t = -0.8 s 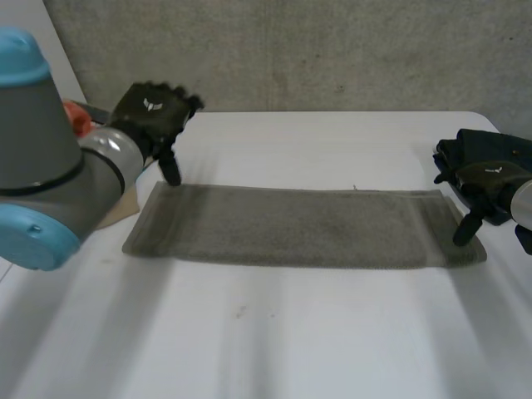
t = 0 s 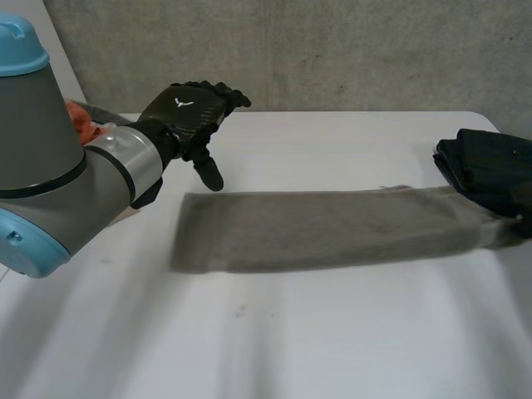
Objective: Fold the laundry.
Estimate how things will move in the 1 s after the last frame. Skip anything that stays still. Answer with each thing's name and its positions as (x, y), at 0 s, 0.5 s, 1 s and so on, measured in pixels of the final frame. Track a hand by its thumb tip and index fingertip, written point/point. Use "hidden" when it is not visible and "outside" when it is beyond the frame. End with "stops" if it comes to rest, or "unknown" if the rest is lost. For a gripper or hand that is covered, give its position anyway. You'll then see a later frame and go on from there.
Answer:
gray towel: (352, 229) (305, 231) (286, 234)
left black-gloved robot hand: (217, 188)/(249, 104) (180, 179)/(206, 91) (222, 203)/(253, 121)
right black-gloved robot hand: (517, 232)/(517, 219) (230, 252)/(214, 233) (319, 263)/(299, 214)

